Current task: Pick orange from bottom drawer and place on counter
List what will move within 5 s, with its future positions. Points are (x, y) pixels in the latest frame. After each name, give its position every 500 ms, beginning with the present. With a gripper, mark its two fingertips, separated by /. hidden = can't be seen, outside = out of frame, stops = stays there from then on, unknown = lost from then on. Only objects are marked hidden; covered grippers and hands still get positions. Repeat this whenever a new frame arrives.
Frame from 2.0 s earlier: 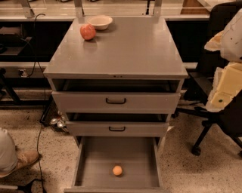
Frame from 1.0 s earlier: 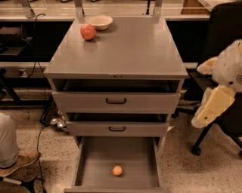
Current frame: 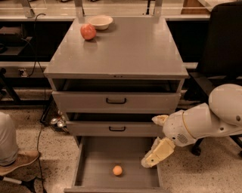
robot gripper: (153, 119)/(143, 164) (150, 122)/(140, 164) (142, 126)/(131, 164) (137, 136)/(127, 169) (136, 142)/(125, 174) (135, 143)/(124, 173) (131, 144)/(122, 172) (127, 147)/(120, 173) (127, 146)/(121, 170) (125, 148)/(120, 175) (123, 151)/(119, 179)

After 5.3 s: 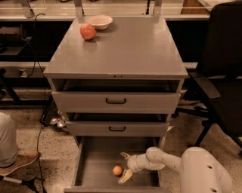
orange: (118, 170) (118, 170) (118, 170) (118, 170) (118, 170) (119, 168) (122, 165) (127, 162) (133, 159) (136, 156) (138, 149)
robot gripper: (121, 153)/(119, 182) (118, 155)/(117, 184) (116, 156)/(116, 185) (115, 159)/(115, 183) (113, 164)/(113, 176) (115, 163)/(115, 173) (118, 161)/(118, 170) (123, 158)/(123, 167) (128, 154)/(128, 164) (130, 152)/(131, 162) (133, 145)/(133, 155)

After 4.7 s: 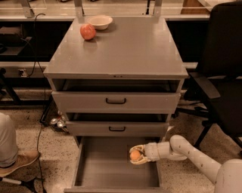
orange: (135, 155) (140, 146) (143, 137) (146, 135) (157, 124) (166, 114) (168, 110) (179, 95) (186, 83) (190, 73) (192, 63)
robot gripper: (130, 151)/(130, 161) (134, 142)/(134, 152) (137, 132)/(137, 143) (140, 130)/(140, 141) (151, 118)/(150, 129) (159, 107)/(157, 119) (161, 104)/(159, 115) (173, 87)/(169, 99) (180, 74)/(175, 87) (184, 65)/(179, 77) (185, 55)/(181, 68)

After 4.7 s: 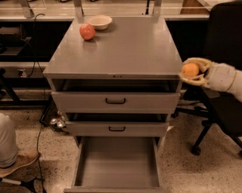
orange: (190, 70) (193, 60) (188, 54) (179, 50) (171, 46) (165, 48) (163, 51) (162, 54) (162, 53) (161, 52) (155, 52)
robot gripper: (184, 63)/(179, 75) (186, 52)/(182, 65) (182, 46)/(177, 59) (174, 43)/(169, 55) (166, 39)/(161, 51) (160, 42)/(157, 53) (157, 46)/(155, 57) (157, 49)/(154, 59) (156, 48)/(154, 58) (158, 45)/(155, 60) (163, 38)/(158, 69)

